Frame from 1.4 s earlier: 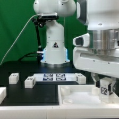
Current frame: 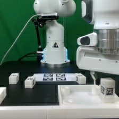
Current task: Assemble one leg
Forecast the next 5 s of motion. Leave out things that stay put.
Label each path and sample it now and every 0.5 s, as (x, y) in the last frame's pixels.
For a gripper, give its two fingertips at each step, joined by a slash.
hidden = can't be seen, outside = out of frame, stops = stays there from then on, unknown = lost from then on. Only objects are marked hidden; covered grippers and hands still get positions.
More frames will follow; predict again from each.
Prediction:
gripper: (100, 85)/outside (98, 87)/outside (101, 88)/(116, 87) (103, 87)/(114, 88) (102, 87)/(111, 89) (102, 86)/(108, 90) (101, 84)/(112, 92) (97, 86)/outside (97, 87)/outside (99, 88)/(116, 88) (102, 88)/(112, 88)

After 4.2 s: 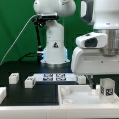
white table leg with tags: (107, 91) (107, 91) (107, 91) (107, 91) (108, 91) (108, 91) (108, 91) (107, 91) (106, 91) (105, 91) (103, 91)
white square tabletop: (88, 97) (88, 97) (88, 97) (88, 97) (88, 96) (88, 97) (88, 97) (88, 96) (87, 96) (87, 96) (84, 96)
gripper: (96, 88)/(118, 87) (101, 88)/(113, 88) (102, 88)/(112, 89) (103, 87)/(111, 90) (105, 86)/(109, 90) (104, 85)/(110, 93) (102, 85)/(117, 92) (98, 87)/outside (96, 89)/(118, 89) (100, 89)/(111, 90) (94, 88)/(104, 90)

